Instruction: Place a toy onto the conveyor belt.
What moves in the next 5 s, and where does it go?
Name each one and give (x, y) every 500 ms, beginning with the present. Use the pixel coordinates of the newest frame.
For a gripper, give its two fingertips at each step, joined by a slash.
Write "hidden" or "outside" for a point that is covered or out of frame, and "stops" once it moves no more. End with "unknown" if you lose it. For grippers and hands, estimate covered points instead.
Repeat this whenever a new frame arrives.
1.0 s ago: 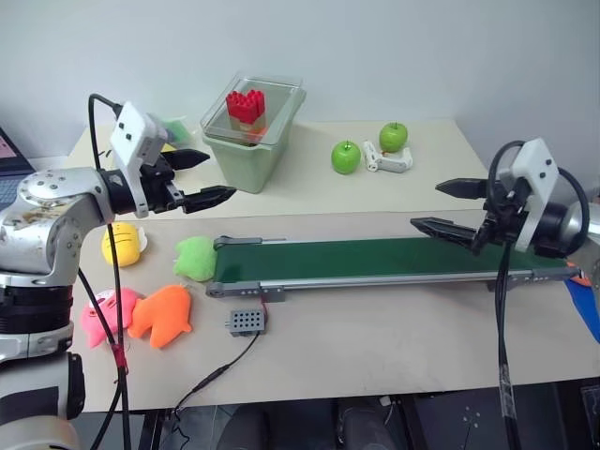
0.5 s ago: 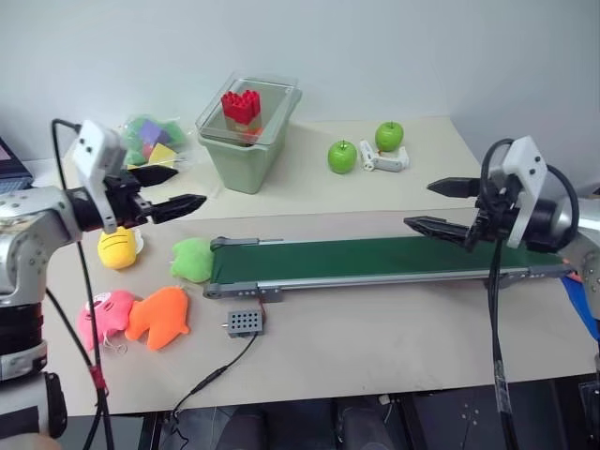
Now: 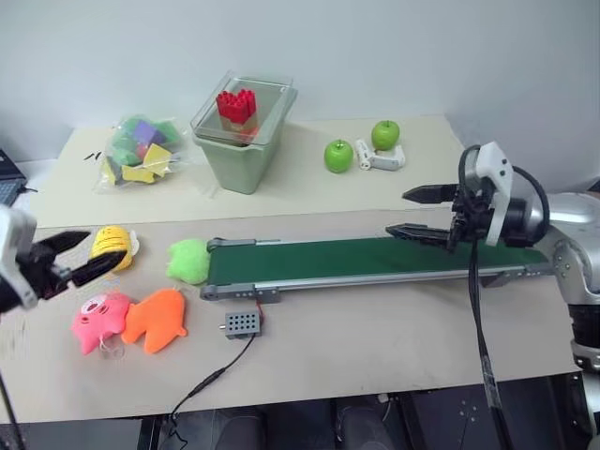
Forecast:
pink plush toy: (106, 317) (106, 317) (108, 317) (111, 317) (104, 315) (123, 241) (217, 228) (244, 246) (270, 256) (310, 254) (353, 253)
left gripper: (91, 233)/(127, 251) (41, 290)/(82, 308) (64, 300)/(102, 315) (87, 311)/(123, 322) (99, 318)/(112, 321) (120, 246)/(130, 249) (210, 234)/(219, 238) (236, 247)/(245, 254) (235, 242)/(245, 259) (230, 219)/(242, 247) (223, 201)/(238, 237)
right gripper: (402, 196)/(385, 229) (386, 199)/(381, 234) (389, 196)/(382, 233) (391, 193)/(383, 232) (397, 195)/(388, 233) (396, 200)/(387, 236) (407, 204)/(393, 243) (411, 209)/(395, 248) (420, 209)/(402, 248) (427, 208)/(409, 247) (435, 212)/(416, 249)

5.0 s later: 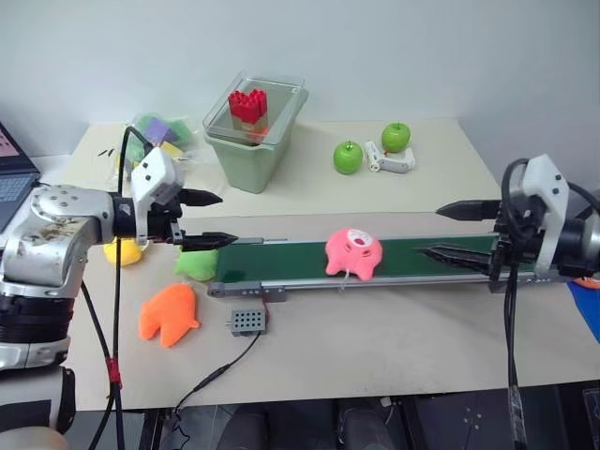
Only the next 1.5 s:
pink plush toy: (353, 253) (406, 251) (461, 249) (504, 247)
left gripper: (223, 201)/(238, 237) (213, 169)/(236, 204) (213, 160)/(238, 195) (217, 157)/(242, 193)
right gripper: (435, 212)/(416, 249) (435, 200)/(413, 234) (433, 194)/(411, 228) (434, 193)/(412, 227)

